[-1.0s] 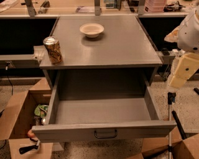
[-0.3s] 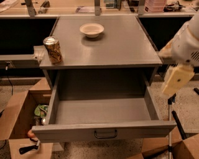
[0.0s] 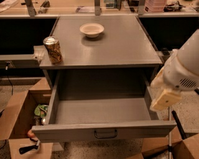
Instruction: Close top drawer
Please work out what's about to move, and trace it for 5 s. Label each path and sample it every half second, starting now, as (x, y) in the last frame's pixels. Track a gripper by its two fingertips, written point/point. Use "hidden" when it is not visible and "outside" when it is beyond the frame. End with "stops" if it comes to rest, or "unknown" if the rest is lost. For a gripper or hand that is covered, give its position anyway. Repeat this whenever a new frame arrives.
gray drawer with black handle: (103, 105) (103, 105) (103, 105) (103, 103) (103, 99) (103, 98) (103, 96) (102, 93) (102, 90) (102, 87) (102, 86)
robot gripper with yellow fingers: (154, 110)/(152, 104) (154, 130)/(150, 125) (156, 148)/(150, 144) (149, 145)/(144, 141) (144, 137)/(139, 133) (141, 132)/(137, 128) (138, 125)/(134, 121) (136, 120)/(132, 117) (136, 117)/(132, 115) (133, 112)/(129, 109) (129, 106)/(126, 103)

